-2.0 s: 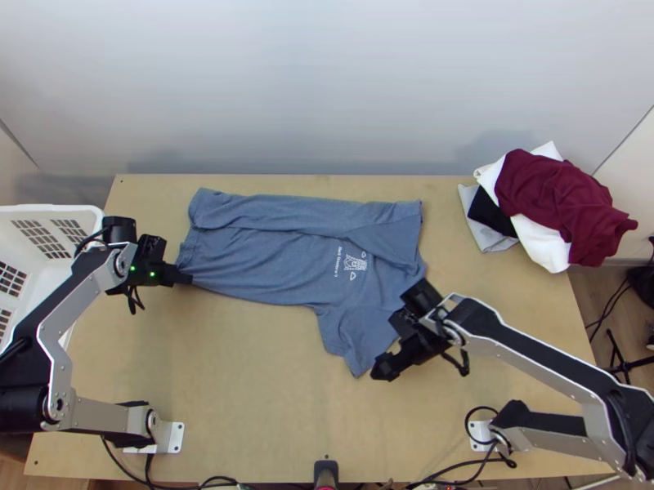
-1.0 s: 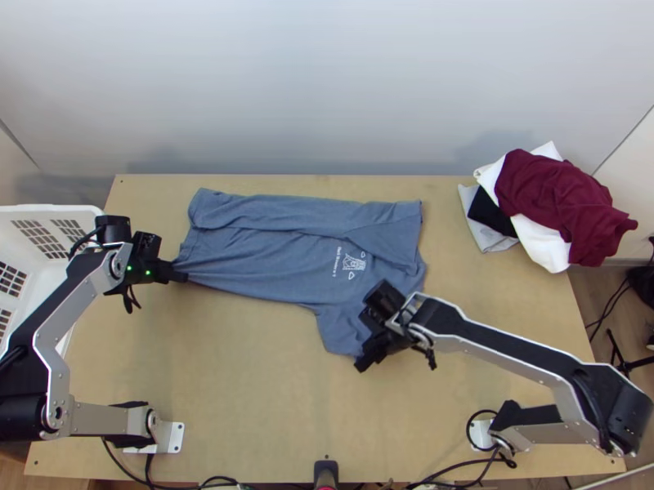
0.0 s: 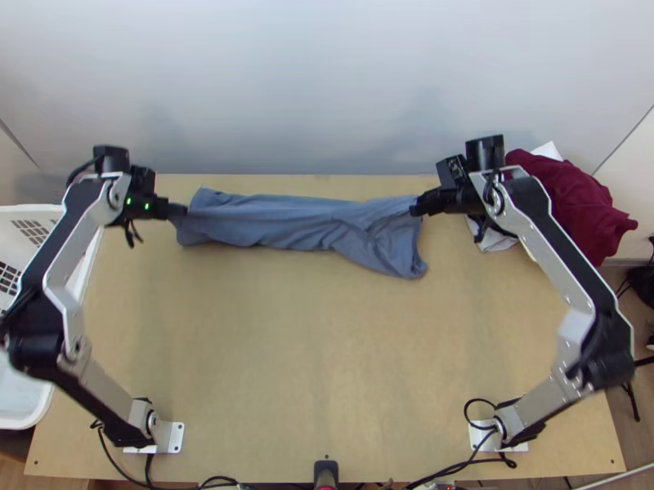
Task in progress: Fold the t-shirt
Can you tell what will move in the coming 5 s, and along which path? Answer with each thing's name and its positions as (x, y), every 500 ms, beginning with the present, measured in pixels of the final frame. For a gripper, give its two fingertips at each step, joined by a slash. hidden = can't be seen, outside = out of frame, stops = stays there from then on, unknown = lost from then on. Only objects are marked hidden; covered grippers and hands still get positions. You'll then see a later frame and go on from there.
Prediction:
blue t-shirt: (313, 228) (315, 229) (315, 229) (315, 229) (315, 229) (317, 229) (324, 224) (335, 223) (356, 228) (369, 231) (369, 232)
robot's left gripper: (167, 211)/(167, 211) (199, 203)/(199, 203) (196, 200)/(222, 202) (156, 200)/(185, 199) (184, 215)/(207, 206) (208, 219)/(223, 209) (223, 178)/(223, 177) (267, 170)/(267, 170) (341, 185)/(341, 185) (389, 204)/(391, 204) (370, 186)/(398, 196)
robot's right gripper: (419, 199)/(419, 199) (419, 210)/(419, 210) (407, 217)/(428, 210) (427, 208)/(462, 198) (433, 219)/(470, 210) (434, 219)/(471, 211) (431, 235)/(467, 229) (434, 251)/(470, 246) (446, 265)/(481, 264) (456, 273)/(491, 276) (453, 283)/(485, 288)

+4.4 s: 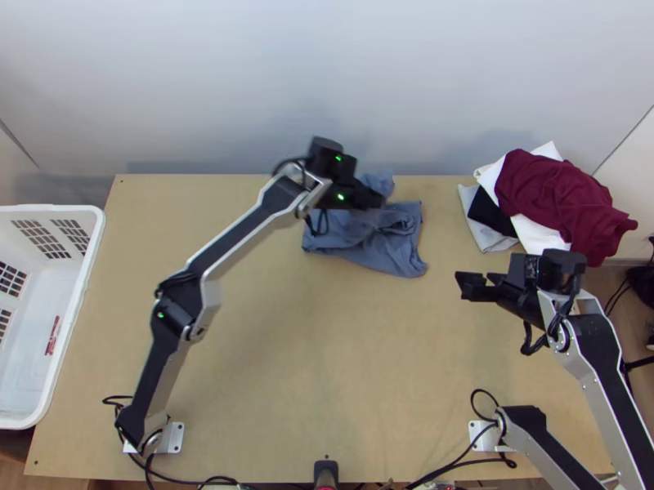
blue t-shirt: (369, 231) (369, 232) (370, 234) (370, 235) (369, 234) (374, 226) (410, 202) (476, 170) (542, 138) (569, 144) (571, 177)
robot's left gripper: (382, 197)/(382, 197) (381, 194)/(409, 205) (310, 168)/(339, 176) (255, 171)/(286, 177) (230, 176)/(263, 181) (209, 195)/(242, 200) (182, 212)/(215, 216) (169, 212)/(202, 215) (173, 219)/(205, 222) (176, 225)/(208, 229) (186, 226)/(218, 231)
robot's right gripper: (455, 271)/(490, 273) (456, 284)/(489, 288) (436, 270)/(460, 285) (411, 252)/(433, 269) (389, 243)/(411, 258) (397, 236)/(399, 237) (416, 169)/(417, 170) (487, 88)/(488, 89) (583, 68)/(585, 70) (595, 138)/(597, 140) (619, 191)/(621, 193)

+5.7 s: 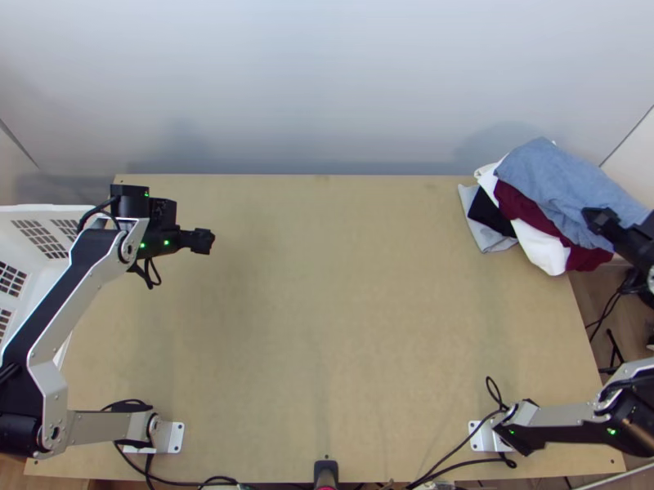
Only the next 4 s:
blue t-shirt: (572, 191) (570, 195) (554, 208) (519, 242) (482, 292) stops
maroon shirt: (558, 213) (556, 215) (554, 216) (548, 237) (533, 262) stops
white shirt: (532, 210) (532, 210) (532, 208) (539, 197) (543, 193) stops
robot's left gripper: (183, 232)/(215, 237) (164, 234)/(198, 237) (120, 255)/(157, 255) (104, 273)/(144, 272) (102, 288)/(143, 288) (109, 298)/(150, 298) (118, 279)/(156, 277) (137, 286)/(173, 286) (144, 294)/(180, 298)
robot's right gripper: (581, 207)/(603, 223) (595, 232)/(623, 252) (541, 259)/(575, 269) (521, 275)/(554, 282) (482, 325)/(517, 323) (484, 312)/(521, 304) (475, 287)/(510, 281) (474, 292)/(510, 288) (467, 298)/(503, 292)

